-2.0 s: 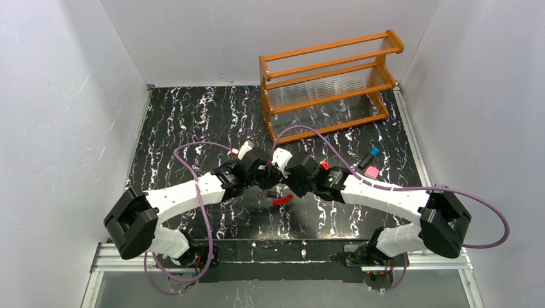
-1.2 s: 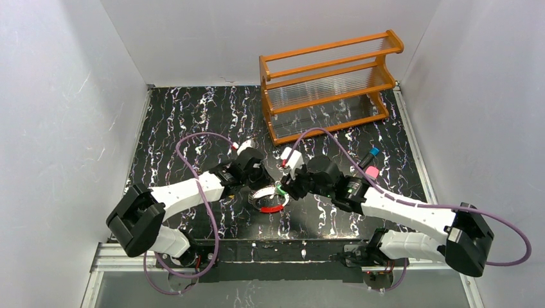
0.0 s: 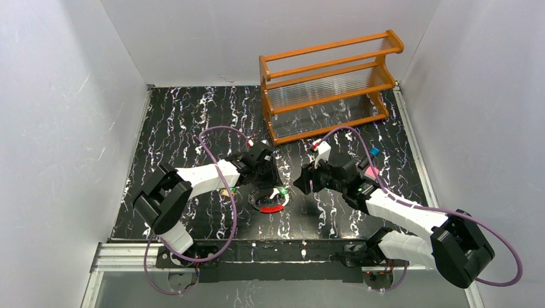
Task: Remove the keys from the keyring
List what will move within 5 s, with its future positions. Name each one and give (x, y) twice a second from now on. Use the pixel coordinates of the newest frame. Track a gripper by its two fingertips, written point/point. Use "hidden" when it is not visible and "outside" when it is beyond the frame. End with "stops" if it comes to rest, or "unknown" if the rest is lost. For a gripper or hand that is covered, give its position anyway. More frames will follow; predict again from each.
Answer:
key with green tag: (279, 191) (280, 191) (280, 195) (280, 196) (279, 197) (279, 198) (279, 198) (279, 198) (274, 197) (269, 197) (268, 197)
robot's left gripper: (276, 186)/(282, 184) (275, 188)/(280, 186) (277, 189)/(281, 187) (278, 190)/(282, 188) (278, 191)/(282, 189) (277, 193)/(281, 191) (279, 193)/(283, 192) (282, 194)/(283, 193) (276, 192)/(276, 192) (272, 193)/(272, 193) (272, 192)/(272, 192)
robot's right gripper: (294, 182)/(306, 176) (294, 183)/(305, 176) (292, 185)/(301, 181) (288, 190)/(291, 189) (285, 189)/(286, 189) (285, 195)/(285, 195) (282, 193)/(282, 193) (282, 193)/(283, 193) (283, 190)/(287, 187) (281, 190)/(284, 181) (274, 190)/(275, 181)

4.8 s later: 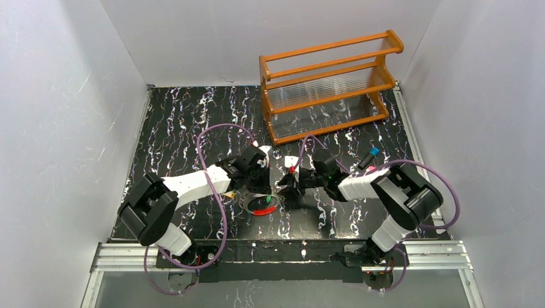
large metal keyring with red handle: (261, 203) (261, 203) (261, 203) (261, 201) (261, 197) (264, 193) (264, 194) (263, 193) (263, 190) stops
key with green tag: (268, 197) (268, 197) (268, 196) (269, 192) (268, 189) (267, 186) stops
robot's left gripper: (271, 193)/(271, 193) (272, 192)/(272, 192) (270, 192)/(270, 192) (270, 188)/(270, 188) (271, 185)/(271, 185) (270, 181)/(270, 181) (269, 182)/(269, 182) (270, 182)/(270, 182) (271, 181)/(271, 181) (268, 180)/(268, 180) (261, 179)/(261, 179)
robot's right gripper: (277, 193)/(278, 184) (272, 189)/(272, 182) (273, 188)/(273, 188) (276, 184)/(276, 184) (277, 185)/(278, 179) (278, 184)/(280, 175) (276, 182)/(278, 174) (273, 184)/(274, 178) (272, 185)/(273, 179) (272, 180)/(272, 180) (274, 178)/(274, 178)

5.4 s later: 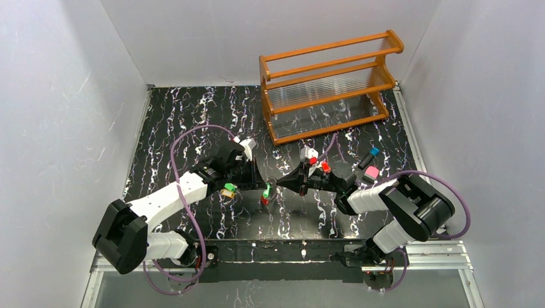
large metal keyring with red handle: (268, 189) (266, 187) (266, 189) (264, 188) (264, 188) (264, 188) (265, 189) (268, 186) (266, 180) (270, 182) (274, 179)
key with green tag: (267, 190) (264, 180) (261, 181) (261, 181) (262, 180) (262, 180) (262, 179) (263, 179) (261, 179) (263, 179) (269, 187)
robot's left gripper: (266, 187)/(266, 187) (266, 174)/(266, 174) (263, 177)/(263, 177) (264, 175)/(264, 175) (265, 174)/(265, 174) (265, 174)/(265, 174) (265, 174)/(265, 174) (266, 173)/(266, 173) (261, 172)/(261, 172) (264, 173)/(264, 173) (269, 181)/(269, 181)
robot's right gripper: (277, 181)/(277, 181) (279, 182)/(281, 178) (278, 178)/(281, 170) (271, 176)/(274, 168) (268, 177)/(272, 171) (269, 178)/(274, 172) (269, 174)/(273, 169) (269, 175)/(271, 174) (273, 172)/(273, 172) (278, 171)/(278, 171) (279, 173)/(279, 173)

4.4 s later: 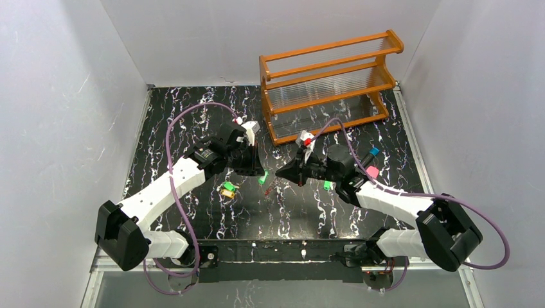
large metal keyring with red handle: (270, 182) (274, 180) (278, 177) (279, 177) (288, 183) (289, 188) (289, 194) (292, 196) stops
key with green tag: (262, 178) (269, 186) (275, 194) (261, 191) (258, 200) stops
robot's left gripper: (263, 173)/(263, 173) (267, 179)/(267, 179) (278, 189)/(278, 189) (263, 185)/(263, 185) (251, 196)/(258, 195) (229, 178)/(251, 173) (195, 173)/(220, 167) (181, 172)/(208, 167) (154, 169)/(181, 162) (153, 176)/(179, 169) (158, 174)/(184, 168)
robot's right gripper: (277, 172)/(277, 172) (278, 173)/(278, 173) (278, 167)/(278, 167) (285, 166)/(285, 166) (290, 169)/(290, 169) (289, 173)/(289, 173) (302, 199)/(305, 197) (310, 180)/(326, 174) (368, 153)/(396, 156) (386, 161)/(413, 168) (385, 162)/(412, 168)

